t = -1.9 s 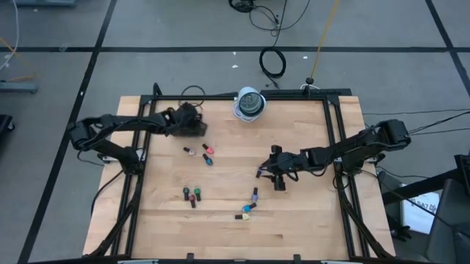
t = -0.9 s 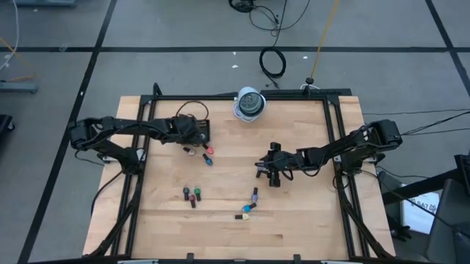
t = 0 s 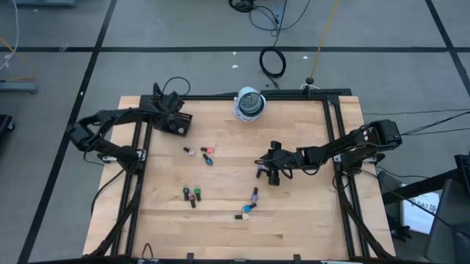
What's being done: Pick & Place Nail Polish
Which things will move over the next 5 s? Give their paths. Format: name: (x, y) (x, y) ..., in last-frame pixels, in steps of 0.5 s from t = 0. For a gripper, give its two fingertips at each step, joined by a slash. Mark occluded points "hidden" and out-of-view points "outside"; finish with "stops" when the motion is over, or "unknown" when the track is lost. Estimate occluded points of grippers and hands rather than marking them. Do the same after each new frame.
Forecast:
robot's left gripper: (160, 108)/(167, 111) (159, 109)/(166, 111) (193, 125)/(199, 128) (185, 136)/(192, 139) (172, 138)/(179, 140) (159, 127)/(167, 129) (153, 130)/(161, 131) (156, 138)/(164, 139) (147, 129)/(155, 130) (147, 119)/(156, 119) (166, 116)/(174, 117)

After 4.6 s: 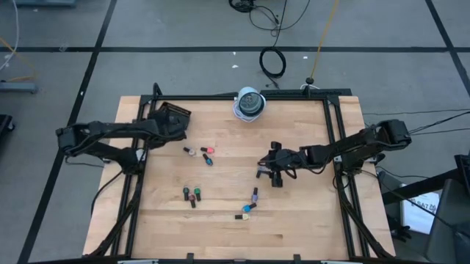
lavender nail polish bottle: (259, 172) (260, 172) (260, 172) hidden hidden hidden (275, 191) hidden hidden (253, 153) (252, 148)
robot's left gripper: (150, 117)/(158, 117) (170, 117)/(179, 119) (183, 118)/(191, 120) (183, 118)/(190, 121) (182, 116)/(190, 119) (183, 117)/(190, 120) (182, 117)/(190, 120) (183, 118)/(191, 121) (189, 120)/(196, 124) (219, 134)/(222, 138) (234, 144)/(236, 149)
robot's right gripper: (260, 172)/(260, 162) (259, 167)/(259, 157) (259, 173)/(258, 166) (268, 186)/(266, 179) (261, 189)/(260, 183) (271, 201)/(270, 195) (278, 193)/(278, 186) (278, 195)/(277, 188) (279, 192)/(279, 190) (258, 154)/(259, 152) (253, 148)/(253, 146)

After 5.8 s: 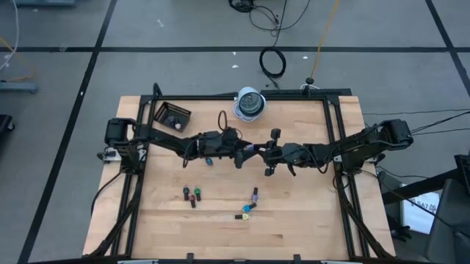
lavender nail polish bottle: (252, 147) (252, 147) (251, 147) (222, 130) hidden hidden hidden hidden hidden hidden hidden
robot's left gripper: (254, 144)/(258, 151) (254, 143)/(256, 147) (254, 144)/(255, 146) (225, 127)/(227, 129) (170, 114)/(172, 115) (167, 114)/(169, 115) (165, 116)/(170, 117) (160, 113)/(171, 117) (165, 112)/(178, 116) (195, 124)/(206, 135) (219, 157)/(220, 174)
robot's right gripper: (253, 148)/(253, 145) (253, 147)/(253, 145) (253, 148)/(254, 144) (255, 148)/(259, 136) (255, 146)/(259, 135) (254, 148)/(258, 137) (254, 148)/(258, 137) (254, 148)/(258, 137) (254, 148)/(258, 137) (253, 170)/(253, 159) (255, 200)/(251, 190)

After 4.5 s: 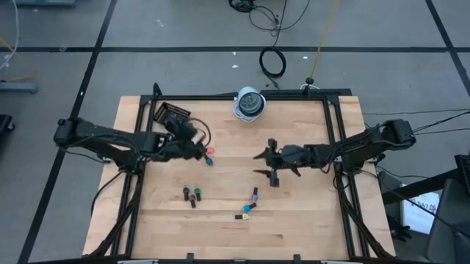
purple nail polish bottle: (255, 194) (253, 195) (251, 196) (250, 196) (249, 195) (248, 186) (249, 170) (248, 152) (246, 135) (249, 139) (256, 165)
robot's left gripper: (195, 124)/(206, 135) (219, 157)/(220, 174) (212, 157)/(213, 171) (212, 157)/(213, 171) (212, 157)/(213, 171) (212, 156)/(213, 171) (212, 156)/(213, 171) (211, 140)/(215, 154) (209, 125)/(215, 135) stops
robot's right gripper: (253, 170)/(253, 159) (255, 200)/(251, 190) (255, 198)/(251, 189) (254, 195)/(251, 187) (254, 192)/(253, 190) (250, 188)/(249, 185) (251, 169)/(251, 167) (249, 150)/(249, 147) (248, 137)/(248, 135) (249, 130)/(249, 128) (248, 165)/(247, 163)

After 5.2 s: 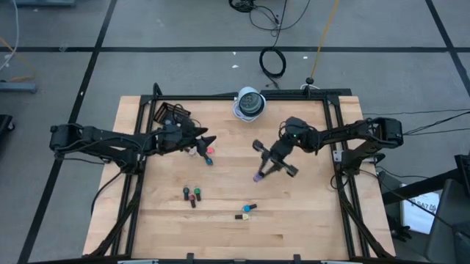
purple nail polish bottle: (259, 176) (252, 161) (244, 147) (242, 145) (242, 143) (242, 143) (238, 140) (233, 136) (227, 142) (221, 189) (214, 196)
robot's left gripper: (210, 129)/(217, 136) (210, 129)/(217, 137) (215, 133)/(222, 138) (236, 139)/(239, 146) (243, 143)/(247, 151) (243, 143)/(247, 151) (243, 142)/(245, 146) (243, 141)/(244, 143) (225, 132)/(226, 134) (225, 187)/(224, 190) (214, 201)/(213, 204)
robot's right gripper: (261, 177)/(258, 176) (270, 192)/(267, 190) (245, 145)/(245, 143) (245, 145)/(245, 143) (245, 143)/(245, 140) (245, 143)/(245, 141) (245, 143)/(245, 141) (245, 143)/(245, 140) (245, 147)/(248, 134) (250, 147)/(252, 134) (251, 147)/(252, 135)

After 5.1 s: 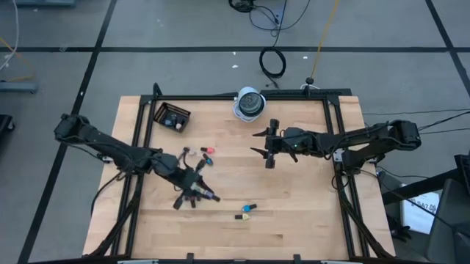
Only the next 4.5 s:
purple nail polish bottle: (212, 196) (197, 161) (192, 131) hidden hidden hidden hidden hidden hidden (175, 117)
robot's left gripper: (213, 196)/(211, 198) (198, 157)/(197, 160) (188, 123)/(190, 124) (169, 118)/(171, 117) (164, 117)/(172, 116) (165, 115)/(174, 114) (177, 123)/(184, 124) (186, 134)/(193, 137) (188, 140)/(194, 144) (188, 140)/(194, 145)
robot's right gripper: (251, 147)/(252, 135) (256, 159)/(252, 149) (274, 148)/(270, 139) (274, 140)/(272, 131) (273, 145)/(271, 136) (270, 166)/(267, 156) (254, 200)/(251, 190) (253, 210)/(251, 200) (254, 210)/(252, 205) (253, 208)/(252, 205)

